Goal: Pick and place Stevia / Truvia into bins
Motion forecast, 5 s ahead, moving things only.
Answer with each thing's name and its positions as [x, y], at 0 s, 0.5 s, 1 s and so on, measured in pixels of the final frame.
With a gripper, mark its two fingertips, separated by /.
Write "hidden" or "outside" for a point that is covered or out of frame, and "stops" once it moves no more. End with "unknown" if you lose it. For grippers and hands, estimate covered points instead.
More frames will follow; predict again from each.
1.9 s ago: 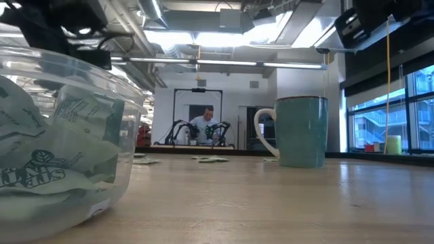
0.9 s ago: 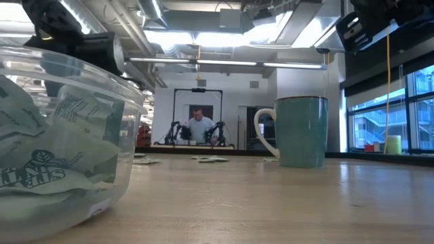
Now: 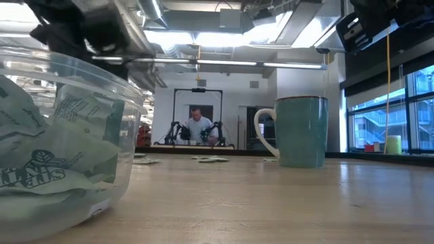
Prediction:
green sweetener packet: hidden hidden hidden hidden hidden hidden hidden [104, 17] [34, 18] [23, 28] [32, 60]
robot's left gripper: [100, 137]/[100, 137] [110, 25]/[109, 25] [116, 108]/[116, 107] [93, 142]/[91, 144] [91, 158]/[89, 160] [88, 162]/[88, 162] [114, 111]/[114, 111] outside outside outside outside

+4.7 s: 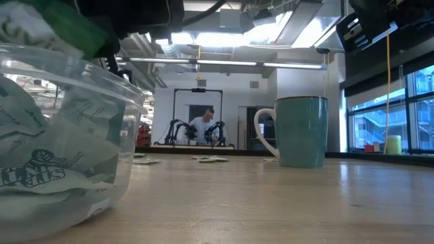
green sweetener packet: [35, 34] [31, 78] [24, 105] stops
robot's left gripper: outside [7, 57]/[7, 56] [22, 71]/[9, 55] [62, 65]/[53, 51] [114, 116]/[110, 117] [107, 156]/[103, 159] [111, 160]/[107, 162] [124, 152]/[118, 155] [121, 152]/[111, 155] [117, 164]/[113, 166] [129, 126]/[129, 125]
robot's right gripper: outside outside outside outside/[356, 0] outside/[356, 4] outside/[356, 9] outside/[355, 18] stops

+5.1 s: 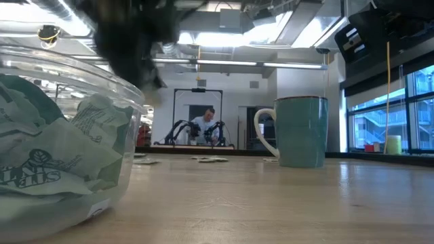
green and white sweetener packet: [151, 96] hidden hidden [29, 30] [30, 59] [37, 88] stops
pale green sweetener packet: [144, 161] [144, 161] [144, 161] [144, 161] [144, 161] [144, 161] [144, 161] [144, 161] [144, 161] [144, 161] [159, 106]
robot's left gripper: [139, 91]/[139, 91] outside outside [7, 22]/[5, 17] [32, 56]/[27, 45] [55, 2]/outside [155, 115]/[150, 115] [148, 146]/[144, 149] [148, 159]/[145, 162] [144, 165]/[143, 165] [154, 122]/[154, 122]
robot's right gripper: outside/[354, 17] outside/[354, 16] outside/[353, 11] outside/[353, 11] outside/[353, 11] outside/[353, 13] [377, 4]/[351, 21] stops

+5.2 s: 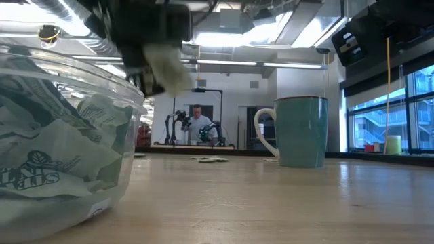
green sweetener packet: [23, 110] [23, 110] [21, 118] stops
green and white sweetener packet: [37, 88] [37, 88] [39, 101] stops
pale green sweetener packet: [169, 69] [89, 30] [42, 75] [31, 66] [29, 66] [26, 73] [24, 80] stops
pale green sweetener packet: [137, 155] [137, 155] [137, 155] [137, 155] [137, 155] [137, 155] [137, 155] [137, 155] [135, 156] [131, 158] [126, 159]
robot's left gripper: [166, 53]/[166, 52] outside [12, 62]/[10, 58] [60, 65]/[56, 51] [97, 25]/[93, 11] [139, 96]/[138, 95] [138, 126]/[137, 127] [140, 146]/[141, 147] [136, 154]/[137, 154] [136, 155]/[136, 154] [121, 157]/[121, 157]

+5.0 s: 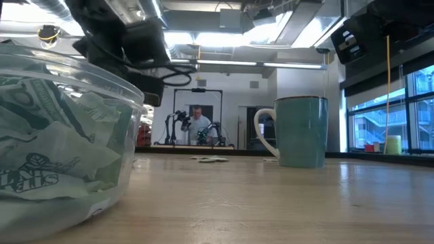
green and white sweetener packet: [39, 103] [39, 103] [39, 103] [39, 103] [39, 103] [39, 103] [39, 103] [39, 103] [39, 103] [42, 104] [49, 106]
pale green sweetener packet: [126, 159] hidden hidden hidden hidden hidden hidden hidden [22, 15] [26, 22] [29, 27]
robot's left gripper: [121, 157]/[121, 157] [108, 156]/[106, 156] [107, 155]/[106, 155] [103, 158]/[94, 156] [99, 174]/[92, 174] [97, 169]/[97, 169] [104, 126]/[104, 126] outside outside outside [12, 20]/[12, 19]

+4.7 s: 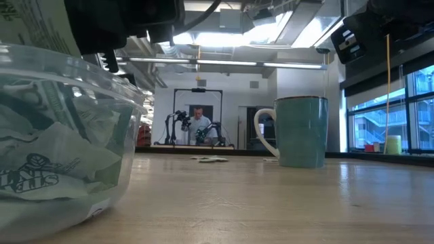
green sweetener packet: [20, 118] [22, 114] [25, 116] [28, 118] stops
green and white sweetener packet: [43, 104] [53, 107] [56, 111] [58, 114] [60, 117] stops
pale green sweetener packet: [24, 83] [26, 85] [34, 88] [42, 90] [45, 94] stops
pale green sweetener packet: [33, 24] [27, 28] [22, 58] [18, 87] [14, 107] stops
robot's left gripper: outside [17, 1]/outside [35, 25]/[35, 24] [11, 79]/[10, 78] [19, 92]/outside [61, 45]/[42, 26] [81, 135]/[76, 134] [77, 159]/[72, 159] [77, 178]/[74, 178] [85, 133]/[85, 133] outside

